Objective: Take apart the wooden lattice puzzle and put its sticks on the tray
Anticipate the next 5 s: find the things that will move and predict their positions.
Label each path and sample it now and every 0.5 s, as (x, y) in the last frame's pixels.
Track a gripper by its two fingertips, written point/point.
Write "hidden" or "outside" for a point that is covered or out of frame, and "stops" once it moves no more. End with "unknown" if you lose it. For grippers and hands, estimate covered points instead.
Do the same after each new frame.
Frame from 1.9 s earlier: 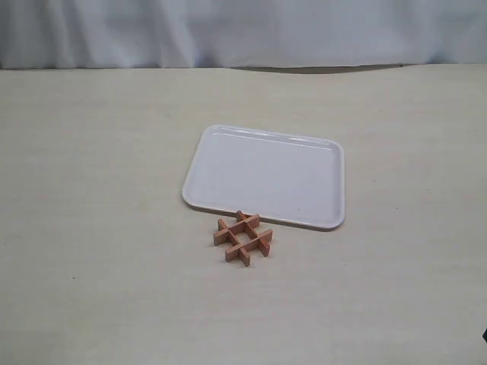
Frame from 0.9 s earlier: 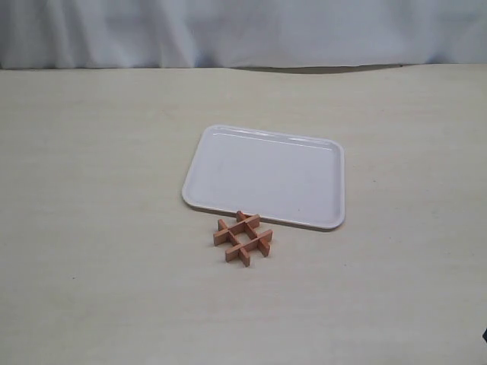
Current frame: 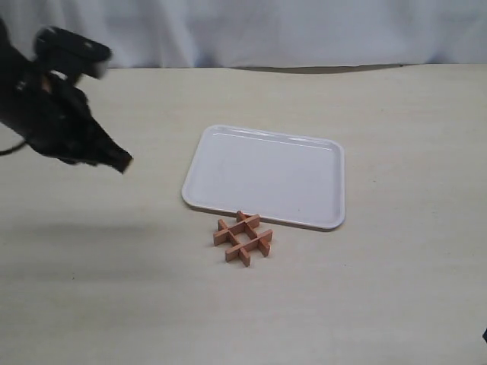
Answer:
notched wooden stick: (237, 230) (237, 230) (237, 230) (237, 230) (237, 230) (238, 229) (238, 228) (238, 226) (244, 179) (253, 120) (242, 134)
left gripper: (97, 141)/(94, 138) (192, 224)/(189, 220) (218, 226)/(212, 213) (223, 237)/(216, 224) (227, 240)/(220, 227) (228, 237)/(224, 229) (228, 235)/(225, 230) (227, 233)/(224, 228) (234, 188)/(230, 183) (243, 133)/(239, 127) (237, 144)/(232, 139)

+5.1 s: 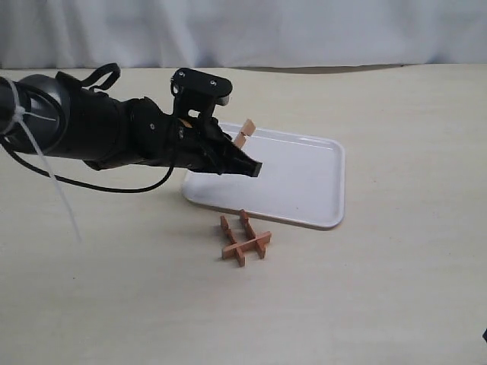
notched wooden stick: (238, 141) (245, 175) (245, 175) (245, 175) (245, 175) hidden hidden (245, 175) (245, 175) (245, 175) hidden
notched wooden stick: (247, 245) (247, 245) (247, 245) (247, 245) (247, 245) (247, 243) (257, 217) (280, 152) (290, 157) (293, 188) (293, 188)
left gripper: (234, 149)/(230, 144) (246, 162)/(229, 149) (225, 198)/(214, 182) (236, 251)/(227, 235) (238, 252)/(232, 241) (238, 249)/(235, 243) (247, 225)/(244, 219) (271, 166)/(266, 161) (280, 163)/(273, 155) (279, 170)/(265, 156) (252, 220)/(241, 204)

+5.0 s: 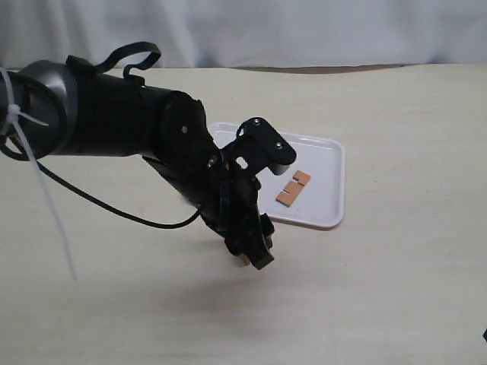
notched wooden stick: (236, 240) hidden hidden hidden hidden hidden (222, 172) hidden hidden hidden hidden
left gripper: (252, 220)/(241, 204) (246, 236)/(232, 230) (245, 237)/(229, 239) (240, 237)/(232, 240) (249, 173)/(244, 176) (229, 140)/(225, 143) (229, 133)/(218, 138) (251, 163)/(237, 168) (261, 205)/(246, 212) (261, 222)/(245, 229) (261, 229)/(245, 235)

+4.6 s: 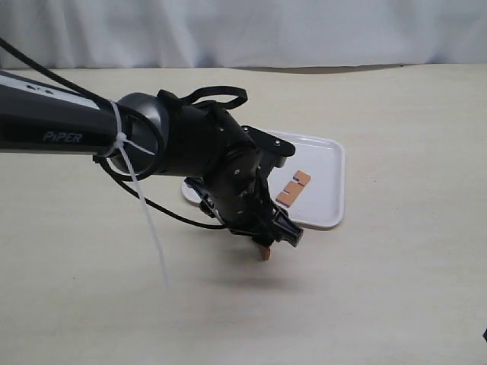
notched wooden stick: (258, 235) (256, 237) (253, 239) (251, 241) hidden hidden hidden (298, 190) stops
left gripper: (261, 226)/(244, 232) (262, 229)/(245, 236) (262, 233)/(246, 240) (262, 236)/(247, 243) (259, 236)/(252, 240) (259, 231)/(255, 235) (284, 178)/(280, 182) (297, 162)/(287, 169) (200, 132)/(186, 139) (101, 109)/(88, 113) outside

